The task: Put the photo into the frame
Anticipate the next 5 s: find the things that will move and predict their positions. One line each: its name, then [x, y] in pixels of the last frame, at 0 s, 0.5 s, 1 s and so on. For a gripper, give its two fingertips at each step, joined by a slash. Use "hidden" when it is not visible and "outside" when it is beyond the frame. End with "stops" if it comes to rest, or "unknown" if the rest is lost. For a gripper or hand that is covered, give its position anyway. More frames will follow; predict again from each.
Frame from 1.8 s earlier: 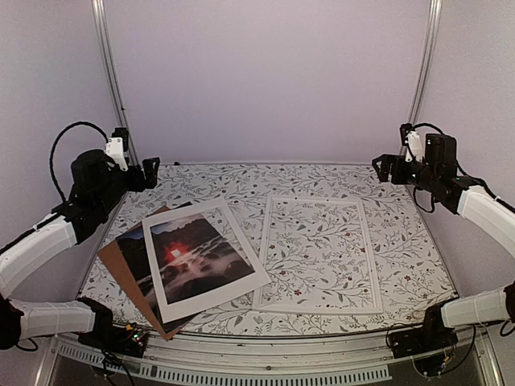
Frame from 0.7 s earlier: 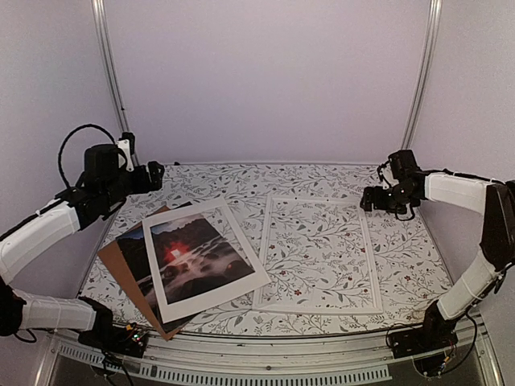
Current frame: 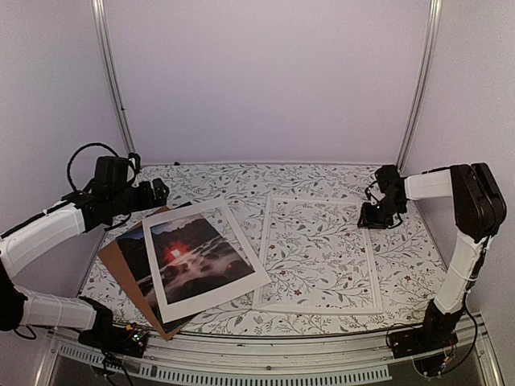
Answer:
white picture frame: [315, 247] [321, 235] [324, 227] stops
robot's left gripper: [141, 197]/[168, 190] [145, 203]/[172, 196] [147, 220]/[173, 212] [147, 248]/[173, 238] [148, 257]/[172, 247] [149, 261]/[172, 251] [152, 261]/[174, 250] stops
robot's right gripper: [360, 225]/[369, 227] [364, 213]/[370, 214] [358, 199]/[379, 204] [296, 195]/[321, 193] [243, 233]/[266, 229] [237, 237]/[259, 236] [235, 239]/[257, 240] [235, 239]/[253, 242] [237, 236]/[252, 241] [237, 235]/[252, 239] [236, 232]/[249, 236]

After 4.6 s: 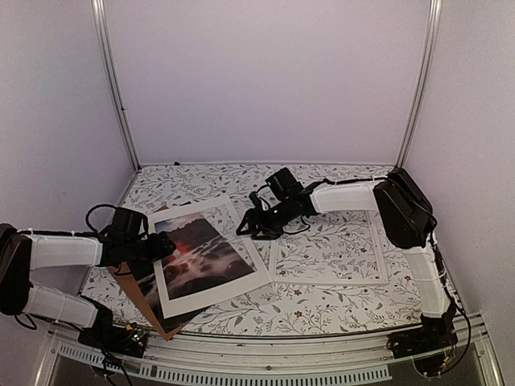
clear plastic sheet: [203, 244] [201, 245] [199, 245] [199, 245] [208, 234] [218, 216] [224, 207] [228, 198] [234, 189] [240, 181] [245, 179]
robot's left gripper: [155, 258]/[175, 247] [155, 258]/[175, 248] [154, 261]/[174, 250] [154, 262]/[173, 252] [150, 248]/[171, 237] [160, 236]/[178, 227] [170, 230]/[185, 226] [187, 223]/[197, 223] [198, 223]/[207, 223] [214, 216]/[218, 217] [211, 209]/[211, 211]
robot's right gripper: [237, 233]/[251, 237] [235, 231]/[246, 234] [233, 232]/[240, 236] [232, 235]/[232, 235] [250, 226]/[250, 226] [264, 204]/[264, 204] [275, 183]/[275, 183] [278, 176]/[278, 176] [279, 165]/[279, 165] [281, 160]/[281, 160] [295, 154]/[295, 154]

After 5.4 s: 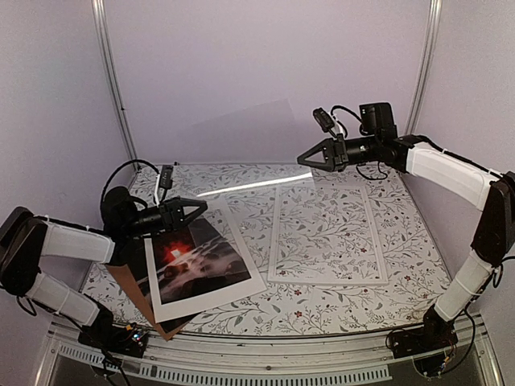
white picture frame: [324, 227] [324, 227] [324, 227] [324, 227] [324, 227] [324, 227] [306, 237] [297, 243] stops
white mat board: [197, 250] [197, 250] [197, 250] [197, 250] [197, 250] [197, 250] [189, 252] [183, 253] stops
clear plastic sheet: [249, 182] [246, 184] [244, 182] [223, 208] [203, 208] [197, 196] [215, 185] [245, 189] [287, 203] [335, 196] [314, 223]
robot's left gripper: [206, 204]/[206, 206] [203, 205]/[203, 206] [201, 199]/[201, 199] [191, 189]/[191, 189] [178, 178]/[178, 178] [178, 168]/[178, 168] [191, 164]/[191, 164] [222, 182]/[222, 182] [274, 193]/[274, 193] [308, 189]/[308, 189] [290, 236]/[290, 236]
robot's right gripper: [299, 161]/[299, 161] [299, 170]/[299, 170] [300, 177]/[302, 178] [333, 186]/[349, 192] [368, 216]/[383, 221] [371, 224]/[375, 225] [355, 233]/[359, 233] [345, 235]/[356, 236] [368, 215]/[384, 219] [385, 204]/[401, 208] [387, 202]/[402, 207]

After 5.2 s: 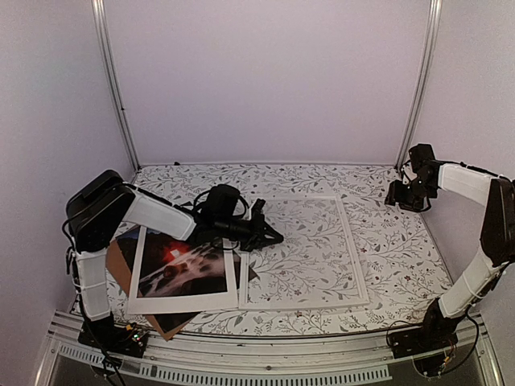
robot's left gripper: [283, 240]/[283, 240] [274, 244]/[274, 244] [269, 239]/[269, 239] [269, 237]/[269, 237] [269, 236]/[269, 236] [271, 232]/[271, 232] [270, 230]/[270, 230] [270, 231]/[270, 231] [270, 232]/[270, 232] [268, 233]/[271, 232] [265, 233]/[272, 232]
robot's right gripper: [386, 202]/[401, 207] [384, 206]/[398, 210] [379, 209]/[393, 213] [378, 209]/[392, 213] [376, 210]/[390, 214] [375, 210]/[389, 214] [374, 211]/[388, 215] [372, 212]/[386, 215] [360, 215]/[375, 218] [350, 220]/[364, 222] [347, 220]/[362, 221]

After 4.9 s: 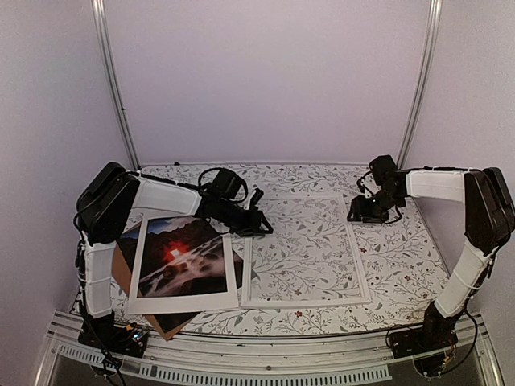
robot's left gripper: [265, 233]/[272, 232] [262, 234]/[273, 232] [260, 236]/[271, 234] [257, 238]/[269, 236] [253, 234]/[266, 232] [249, 230]/[262, 229] [241, 225]/[255, 225] [204, 210]/[228, 211] [147, 223]/[170, 218] [135, 237]/[155, 227] [132, 240]/[151, 228]
robot's right gripper: [348, 219]/[362, 221] [324, 215]/[338, 215] [292, 229]/[305, 228] [291, 234]/[303, 233] [292, 237]/[305, 237] [292, 238]/[305, 237] [299, 227]/[316, 225] [343, 215]/[365, 214] [286, 225]/[308, 219] [215, 251]/[235, 245] [220, 257]/[243, 252]

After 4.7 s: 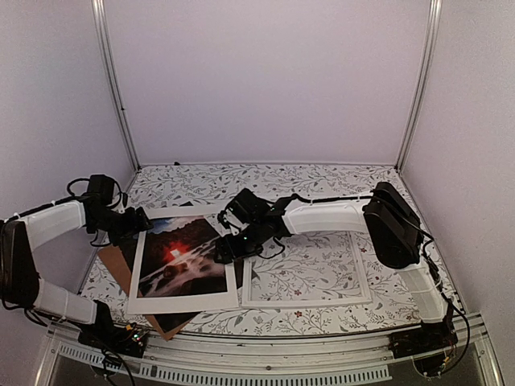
white picture frame: [300, 242] [305, 241] [310, 241] stops
white mat board: [183, 253] [184, 253] [184, 253] [188, 253] [194, 252] [198, 253] [198, 254] [197, 253] stops
clear plastic sheet: [300, 242] [305, 241] [310, 241] stops
robot's left gripper: [133, 237]/[153, 226] [133, 247]/[152, 234] [133, 249]/[150, 237] [140, 249]/[152, 241] [147, 252]/[157, 246] [147, 255]/[159, 247] [146, 255]/[158, 248] [151, 256]/[159, 250] [153, 256]/[159, 252] stops
robot's right gripper: [216, 259]/[236, 254] [229, 255]/[252, 249] [226, 252]/[248, 248] [223, 245]/[243, 243] [228, 243]/[245, 243] [236, 238]/[250, 238] [234, 239]/[247, 239] [236, 239]/[246, 240] [233, 241]/[241, 244] stops

